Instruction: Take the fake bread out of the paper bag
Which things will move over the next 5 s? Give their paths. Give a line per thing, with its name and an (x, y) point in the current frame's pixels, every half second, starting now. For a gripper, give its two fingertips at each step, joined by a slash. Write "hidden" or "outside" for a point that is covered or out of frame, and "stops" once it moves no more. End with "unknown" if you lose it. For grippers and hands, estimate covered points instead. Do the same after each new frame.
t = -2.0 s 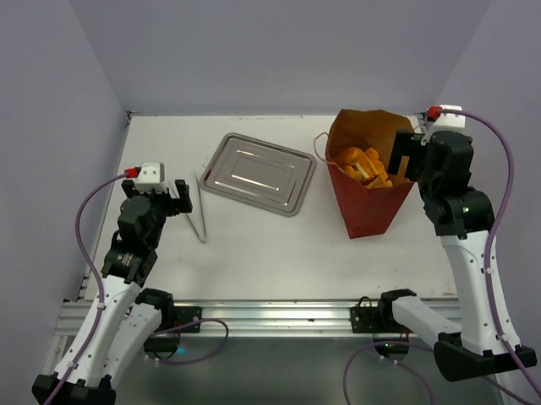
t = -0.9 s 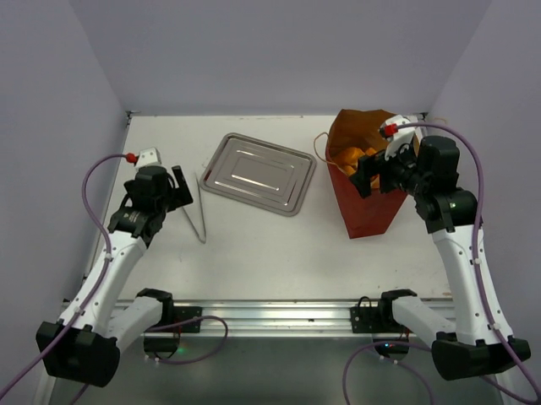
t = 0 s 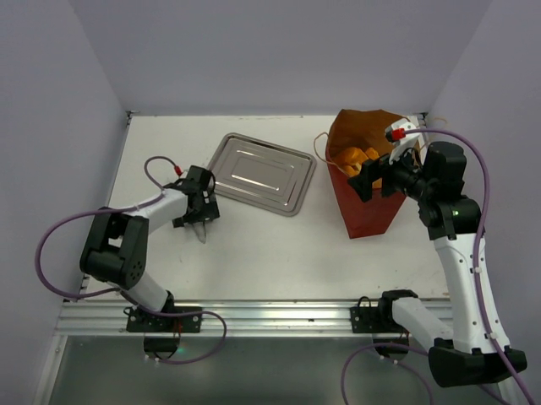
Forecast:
red paper bag: (372, 171) (372, 171) (372, 171) (372, 171) (372, 171) (372, 171) (372, 171) (372, 171) (377, 163) (385, 178) (381, 181)
metal tongs: (192, 206) (191, 204) (185, 204) (195, 186) (216, 192) (221, 191) (220, 190) (221, 184) (232, 168) (270, 179) (296, 208)
bread slice: (375, 184) (375, 184) (375, 184) (375, 184) (375, 184) (375, 184) (375, 184) (375, 184) (383, 183) (383, 196) (380, 202)
ridged baguette: (347, 159) (347, 159) (347, 159) (347, 159) (347, 159) (347, 159) (347, 159) (347, 159) (354, 160) (358, 182) (356, 182)
triangular sandwich: (365, 165) (365, 165) (365, 165) (365, 165) (365, 165) (365, 165) (365, 165) (365, 165) (372, 159) (385, 161) (381, 163)
smooth long bread roll: (353, 175) (353, 175) (353, 175) (353, 175) (353, 175) (353, 175) (353, 175) (353, 175) (362, 176) (373, 191) (370, 193)
orange croissant: (377, 165) (377, 165) (377, 165) (377, 165) (377, 165) (377, 165) (377, 165) (377, 165) (392, 159) (404, 169) (400, 179)
robot's left gripper: (184, 224)/(211, 218) (187, 213)/(205, 206) (189, 211)/(190, 211) (201, 192)/(203, 191) (217, 199)/(224, 197) (220, 197)/(226, 196) (218, 195)/(224, 194) (219, 189)/(225, 190) (228, 172)/(233, 173) (268, 186)/(273, 188) (301, 222)/(307, 224)
robot's right gripper: (348, 180)/(375, 165) (350, 179)/(377, 164) (355, 175)/(383, 161) (381, 136)/(416, 128) (389, 136)/(424, 132) (411, 136)/(448, 138) (404, 153)/(431, 156) (407, 160)/(409, 160) (415, 143)/(415, 143) (413, 149)/(413, 149) (406, 156)/(406, 156)

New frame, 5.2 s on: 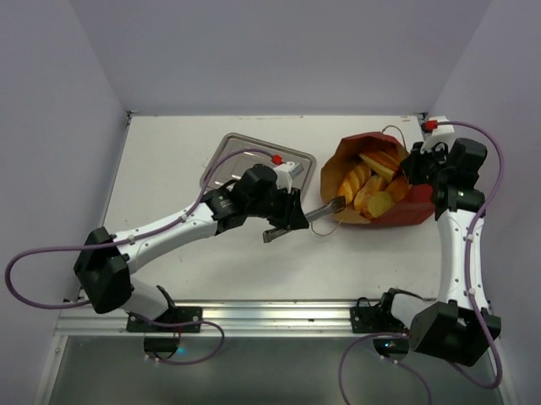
metal tongs: (305, 219) (313, 220) (326, 223) (335, 221) (340, 217) (337, 219) (321, 217) (291, 212) (257, 204) (250, 189) (258, 176)
bread slice: (379, 204) (380, 211) (381, 213) (382, 213) (384, 213) (383, 213) (370, 210) (343, 201) (311, 187) (294, 174) (293, 166)
orange croissant: (398, 183) (395, 192) (394, 194) stops
robot's left gripper: (303, 223)/(309, 225) (312, 223)/(318, 225) (322, 227)/(329, 229) (329, 223)/(338, 226) (334, 220)/(343, 223) (335, 223)/(340, 224) (320, 217)/(324, 218) (290, 214)/(294, 215) (252, 210)/(256, 212) (250, 193)/(254, 193) (257, 176)/(261, 176)
robot's right gripper: (402, 163)/(402, 163) (394, 174)/(394, 174) (392, 177)/(392, 177) stops

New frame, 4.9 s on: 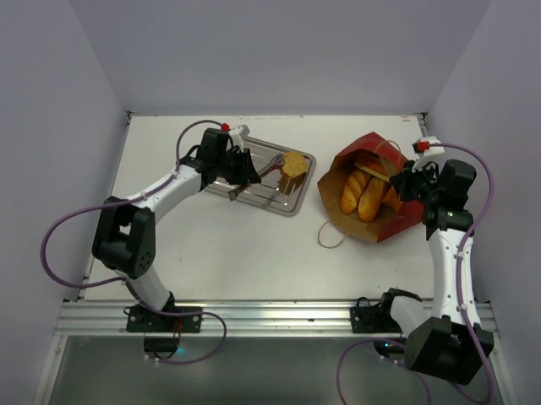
metal tongs: (258, 176) (257, 176) (256, 176) (263, 191) (278, 219) (310, 227) (316, 222) (319, 219) (319, 218) (319, 217) (315, 215)
robot's left gripper: (256, 180)/(260, 180) (257, 178)/(261, 177) (252, 184)/(260, 183) (248, 178)/(257, 178) (271, 224)/(278, 228) (305, 231)/(313, 233) (312, 228)/(321, 227) (315, 225)/(324, 223) (315, 224)/(324, 221) (315, 224)/(324, 219) (311, 223)/(320, 218)

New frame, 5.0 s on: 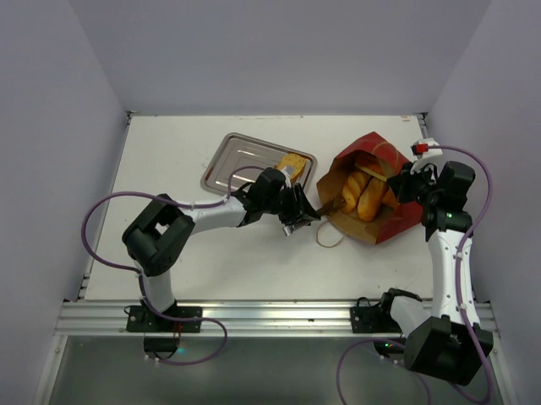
metal tongs: (314, 215) (315, 219) (318, 216) (323, 214) (325, 215) (322, 212) (309, 224) (298, 231) (283, 245) (259, 244) (252, 228)
ridged baguette: (355, 190) (355, 190) (355, 190) (355, 190) (357, 189) (358, 186) (348, 195) (342, 204) (337, 217) (326, 207) (311, 186)
robot's left gripper: (311, 223)/(320, 218) (312, 226)/(321, 221) (315, 223)/(323, 218) (319, 222)/(327, 217) (324, 221)/(328, 218) (323, 217)/(326, 215) (309, 228)/(312, 227) (297, 237)/(300, 236) (282, 251)/(284, 252) (258, 251)/(260, 252) (252, 236)/(254, 237)

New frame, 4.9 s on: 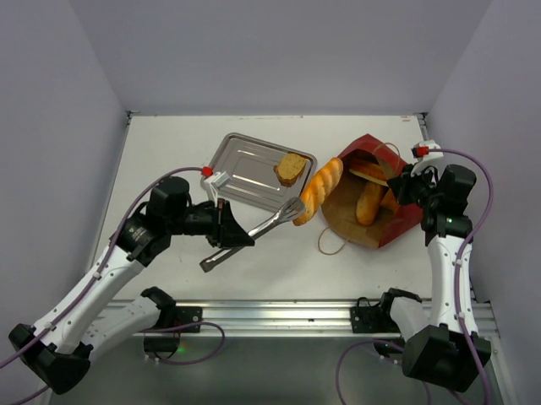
metal tongs: (254, 233) (246, 210) (239, 193) (238, 200) (236, 207) (231, 207) (226, 204) (235, 209) (278, 235) (313, 228) (330, 214)
ridged baguette: (318, 191) (289, 169) (265, 154) (264, 162) (261, 168) (258, 168) stops
robot's left gripper: (252, 240)/(255, 241) (248, 215)/(251, 215) (238, 196)/(241, 195) (238, 206)/(241, 204) (236, 213)/(240, 211) (230, 217)/(238, 214) (222, 208)/(231, 205) (230, 213)/(238, 212) (276, 256)/(281, 257) (312, 236)/(316, 232) (331, 222)/(335, 216)
robot's right gripper: (388, 181)/(388, 181) (388, 181)/(388, 181) (388, 181)/(388, 181) (388, 181)/(388, 181) (388, 181)/(388, 181) (388, 181)/(388, 181) (387, 181)/(387, 181) (387, 181)/(387, 181) (379, 187)/(379, 187) stops

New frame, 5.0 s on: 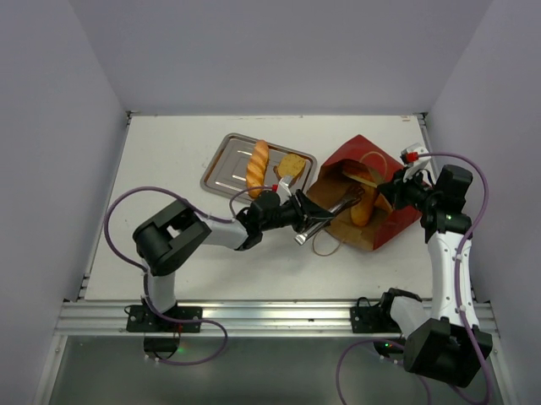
metal tongs: (330, 214) (339, 206) (342, 205) (344, 205) (346, 205) (345, 208) (337, 214) (328, 221) (320, 230) (303, 243) (286, 252)
triangular sandwich: (362, 175) (361, 175) (361, 175) (361, 175) (361, 175) (359, 175) (355, 177) (353, 182) (353, 189) (346, 198) (336, 202)
robot's left gripper: (330, 223)/(334, 216) (342, 212)/(345, 204) (344, 213)/(347, 205) (346, 211)/(348, 206) (349, 212)/(351, 205) (350, 210)/(351, 209) (338, 218)/(338, 218) (333, 225)/(333, 225) (323, 236)/(323, 236) (305, 252)/(305, 252) (284, 262)/(284, 262)

